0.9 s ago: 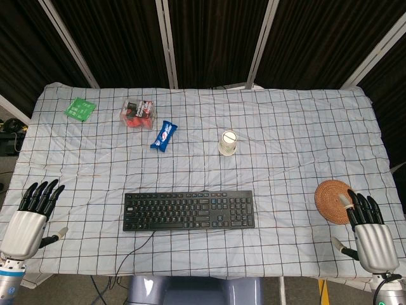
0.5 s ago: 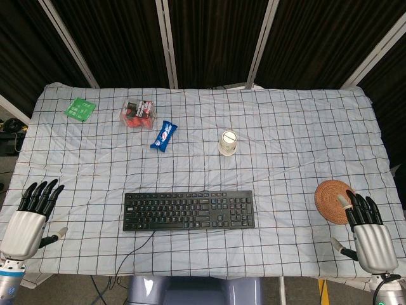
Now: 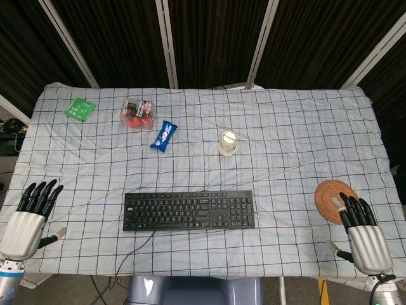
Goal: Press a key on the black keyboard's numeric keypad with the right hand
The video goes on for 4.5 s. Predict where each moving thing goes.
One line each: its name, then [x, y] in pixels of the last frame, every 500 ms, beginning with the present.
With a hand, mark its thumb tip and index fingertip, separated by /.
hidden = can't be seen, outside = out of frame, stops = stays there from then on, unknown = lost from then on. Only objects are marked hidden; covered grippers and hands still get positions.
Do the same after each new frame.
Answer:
left hand: [65, 229]/[62, 186] [62, 227]/[56, 185] [61, 226]/[55, 183] [60, 224]/[53, 181] [59, 223]/[51, 181] stops
right hand: [327, 242]/[333, 198] [313, 248]/[311, 203] [282, 248]/[274, 209] [260, 249]/[248, 214] [252, 251]/[242, 219] [247, 250]/[239, 220] [244, 246]/[237, 217] [242, 245]/[236, 216] [243, 233]/[236, 202] [281, 229]/[278, 190]

